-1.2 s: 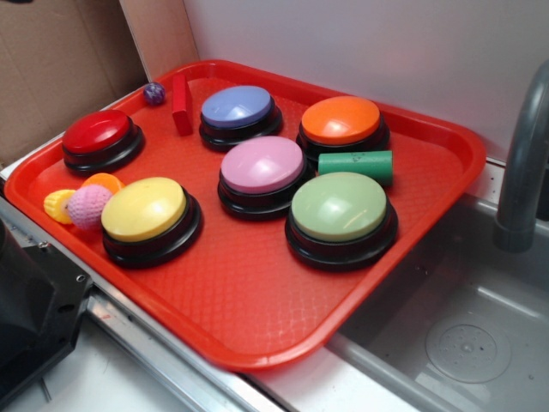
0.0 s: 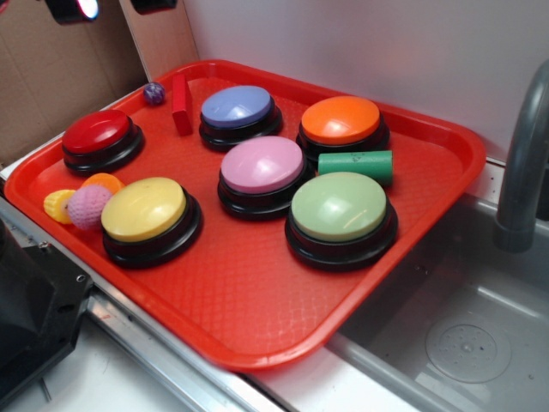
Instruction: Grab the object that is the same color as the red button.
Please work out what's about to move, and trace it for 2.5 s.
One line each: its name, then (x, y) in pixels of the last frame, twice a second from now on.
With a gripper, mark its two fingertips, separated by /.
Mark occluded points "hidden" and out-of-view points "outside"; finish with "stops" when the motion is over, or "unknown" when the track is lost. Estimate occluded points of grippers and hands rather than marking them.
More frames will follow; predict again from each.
red rectangular block: (182, 104) (182, 104) (182, 104) (181, 105) (165, 75) (137, 13)
purple marbled ball: (154, 94) (154, 94) (154, 94) (154, 94) hidden (196, 71)
robot's right gripper: (86, 27)/(150, 19) (133, 53)/(191, 39) (155, 90)/(207, 75) (161, 106)/(201, 97) (167, 89)/(194, 84) (144, 5)/outside

